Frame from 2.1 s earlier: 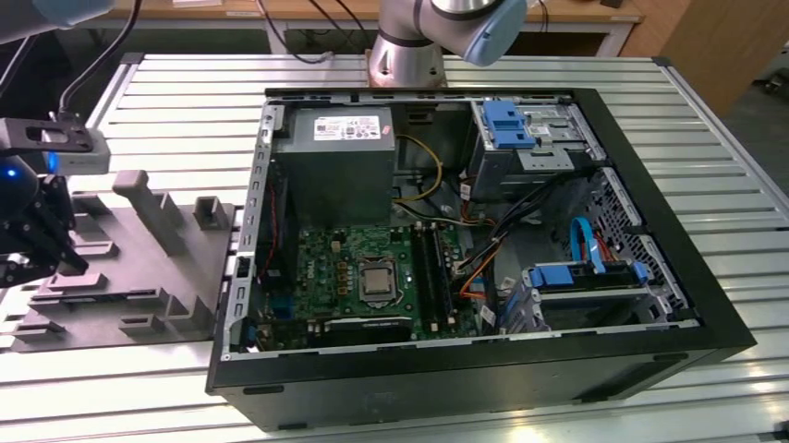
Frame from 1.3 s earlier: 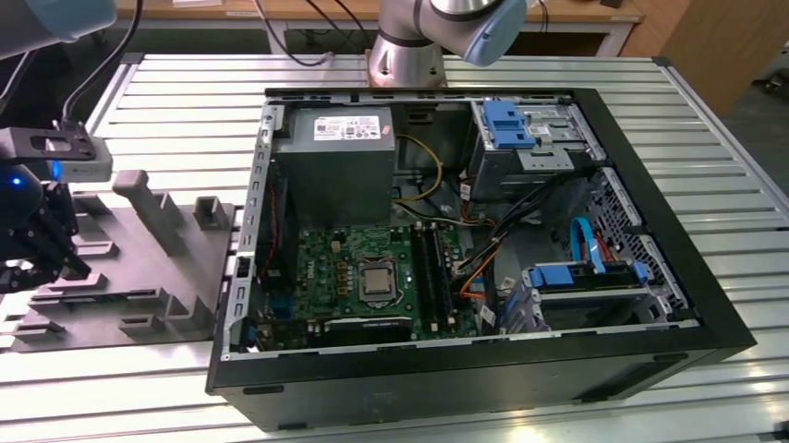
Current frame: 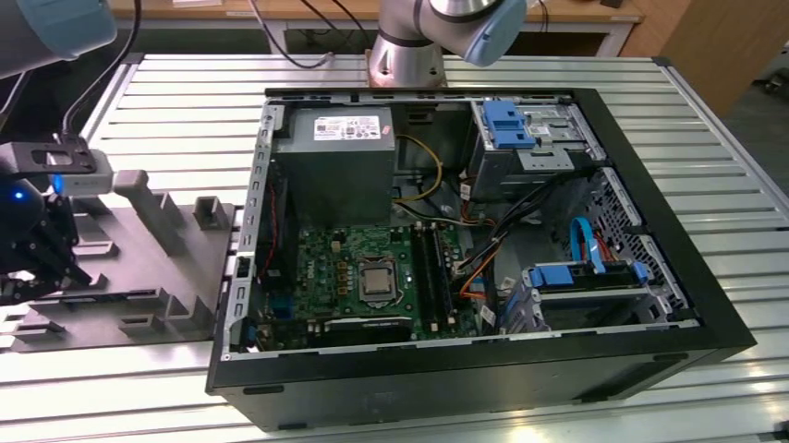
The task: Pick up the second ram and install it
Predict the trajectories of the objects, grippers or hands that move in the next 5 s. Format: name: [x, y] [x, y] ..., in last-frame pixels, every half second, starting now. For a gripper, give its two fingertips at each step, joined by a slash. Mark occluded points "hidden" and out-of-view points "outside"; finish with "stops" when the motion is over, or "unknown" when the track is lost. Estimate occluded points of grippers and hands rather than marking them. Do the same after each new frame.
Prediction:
gripper: [87, 295]/[87, 295] [89, 297]/[89, 298] [92, 300]/[92, 300] [93, 300]/[93, 301] [93, 301]/[93, 301] [94, 297]/[92, 304] [96, 290]/[89, 311] [99, 293]/[92, 314] stops

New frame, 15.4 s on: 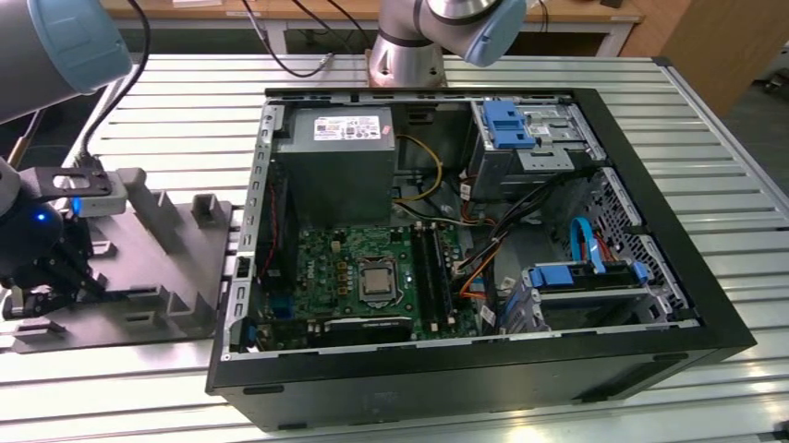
RAM stick: [95, 298] [96, 299] [96, 299] [96, 299] [94, 297] [92, 295] [90, 293] [86, 288] [80, 282] [74, 275] [67, 269]
gripper: [101, 304]/[101, 305] [101, 304]/[101, 305] [101, 304]/[101, 305] [101, 304]/[101, 305] [101, 303]/[100, 305] [98, 302]/[98, 303] [95, 299]/[95, 300] [89, 295]/[89, 296] [81, 289]/[81, 290] [74, 283]/[74, 284] [65, 276]/[65, 277]

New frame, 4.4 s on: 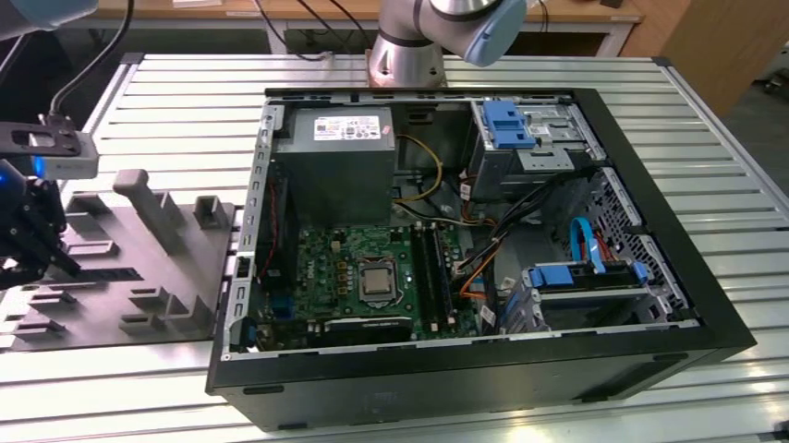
RAM stick: [75, 277] [68, 270] [62, 263] [57, 257] [52, 250] [47, 244] [43, 235] [40, 226] [37, 217] [34, 208] [31, 199]
gripper: [76, 284]/[75, 285] [67, 277]/[67, 279] [60, 272]/[59, 273] [53, 266]/[52, 267] [44, 259]/[43, 261] [36, 253]/[35, 254] [26, 245]/[25, 247] [16, 238]/[16, 239] [6, 230]/[5, 231] outside outside

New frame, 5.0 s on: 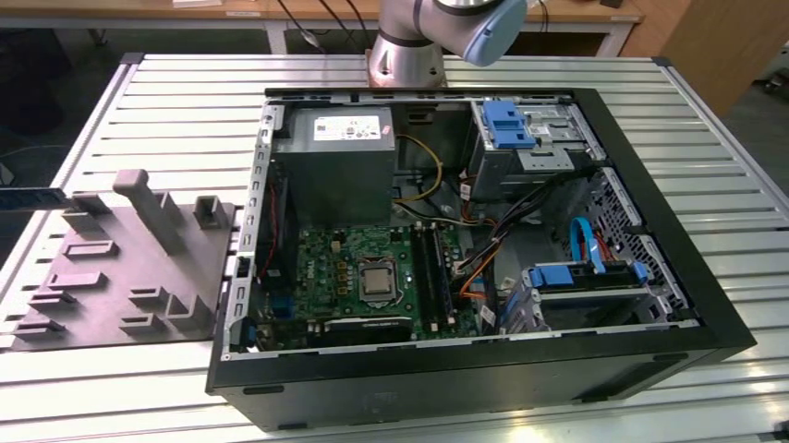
RAM stick: [31, 199] [27, 188] [23, 177] [18, 166] [17, 162] [15, 157] [18, 155] [23, 154] [30, 154] [38, 154] [44, 154]
gripper: outside outside outside outside outside outside outside outside outside outside [4, 165]/[3, 166]

